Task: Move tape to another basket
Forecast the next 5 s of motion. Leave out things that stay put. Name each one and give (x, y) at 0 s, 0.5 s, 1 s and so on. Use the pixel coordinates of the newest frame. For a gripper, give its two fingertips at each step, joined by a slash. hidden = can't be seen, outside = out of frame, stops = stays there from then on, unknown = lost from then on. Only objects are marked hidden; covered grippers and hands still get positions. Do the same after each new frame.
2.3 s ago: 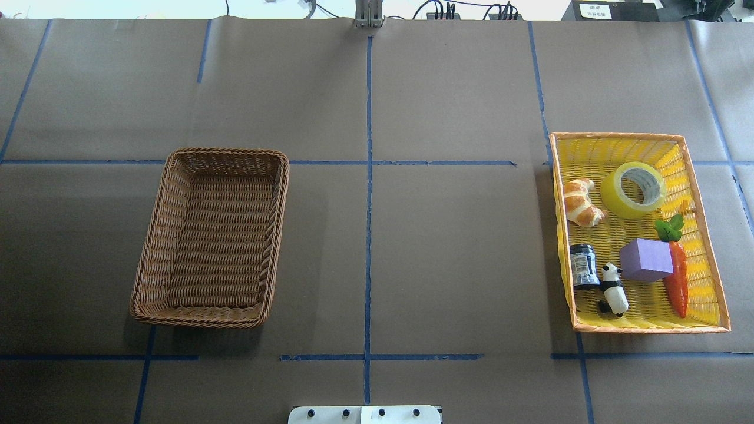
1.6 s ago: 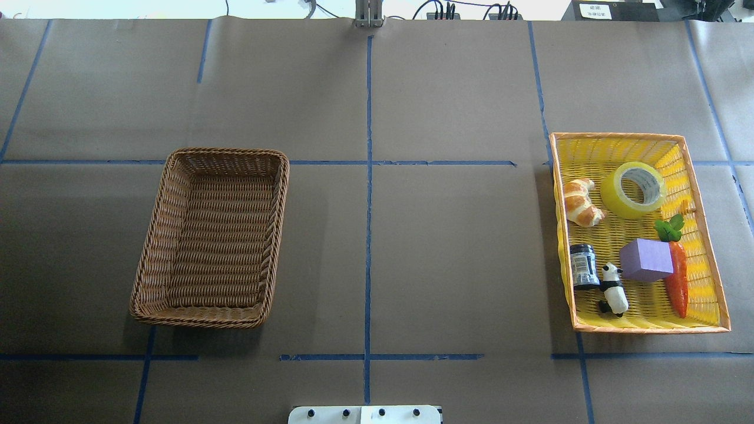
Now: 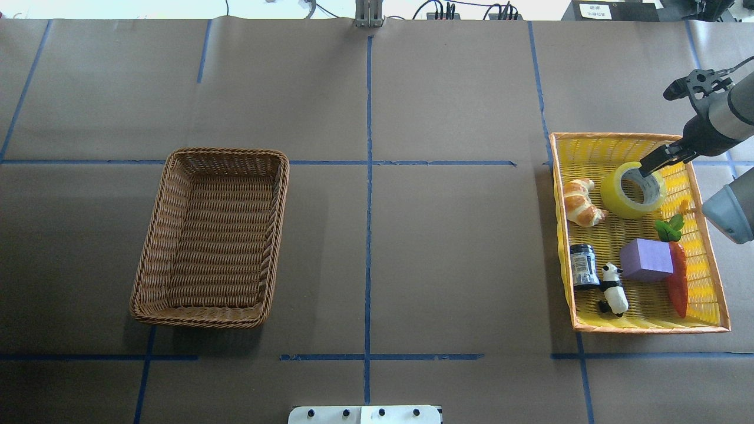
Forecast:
yellow tape roll: (634, 190) (634, 190) (633, 179) (632, 160) (630, 142) (574, 124) (518, 121) (479, 129) (448, 150) (419, 192) (405, 222)
robot's left gripper: outside outside outside outside outside outside outside/(17, 140) (97, 141)/(126, 141) (187, 145)/(208, 132) (264, 145)/(269, 98) (299, 179)/(297, 122)
robot's right gripper: (638, 177)/(676, 165) (627, 190)/(661, 177) (634, 189)/(647, 184) (648, 172)/(655, 169) (638, 142)/(645, 140) (586, 128)/(593, 129) (521, 130)/(528, 133) (478, 139)/(484, 143) (438, 172)/(443, 175) (412, 208)/(416, 210) (397, 227)/(399, 229)

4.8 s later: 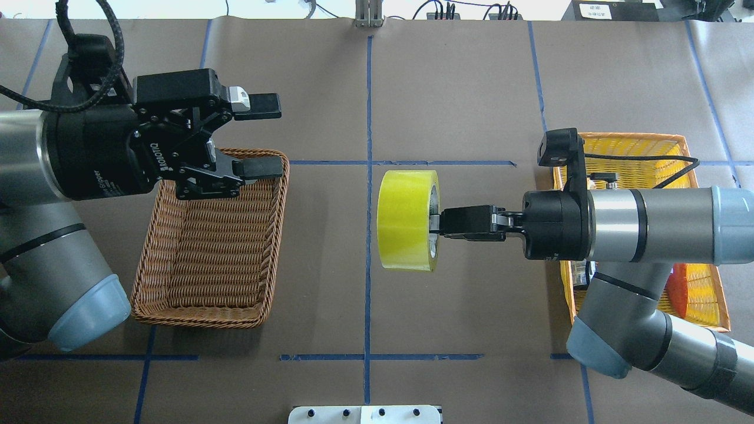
yellow tape roll: (408, 220) (398, 225) (378, 225) (371, 229) (362, 232) (355, 234) (356, 235) (357, 236) (351, 229) (341, 213) (329, 186)
robot's left gripper: (288, 167)/(286, 110) (324, 198)/(323, 137) (345, 210)/(345, 146) (365, 220)/(366, 155) (381, 227)/(382, 162) (395, 222)/(396, 175) (401, 208)/(402, 192) (399, 203)/(399, 189) (393, 193)/(393, 179) (380, 168)/(380, 153) (366, 140)/(367, 126)
robot's right gripper: (404, 224)/(407, 226) (386, 227)/(388, 229) (373, 228)/(375, 230) (365, 233)/(367, 235) (356, 235)/(358, 238) (348, 235)/(351, 237) (341, 231)/(345, 235) (353, 225)/(361, 236) (373, 209)/(380, 223) (414, 164)/(428, 186) (474, 108)/(500, 139)

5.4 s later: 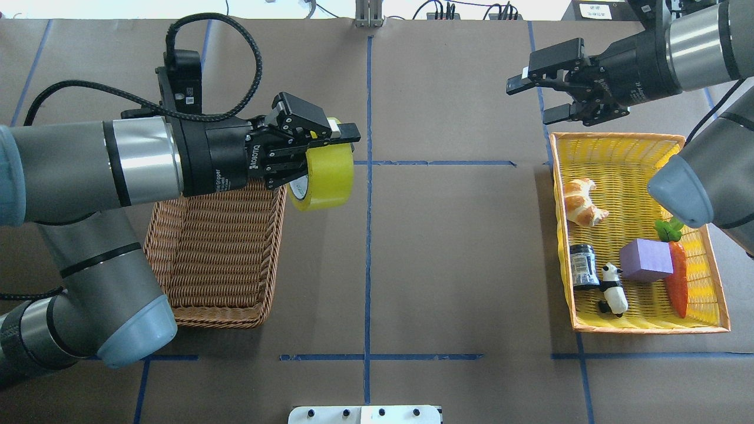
yellow tape roll: (319, 165) (291, 163) (236, 163) (181, 182) (193, 204) (223, 239) stops
robot's left gripper: (355, 141)/(359, 131) (309, 149)/(318, 144) (256, 163)/(266, 161) (218, 189)/(228, 188) (231, 223)/(241, 224) (235, 234)/(251, 235) (207, 208)/(253, 215) (103, 141)/(147, 158) outside outside outside
robot's right gripper: (505, 91)/(538, 119) (546, 110)/(587, 123) (606, 134)/(655, 130) (677, 155)/(727, 138) (684, 158)/(733, 140) (684, 157)/(733, 139) (687, 156)/(737, 139) (737, 152)/outside outside outside outside

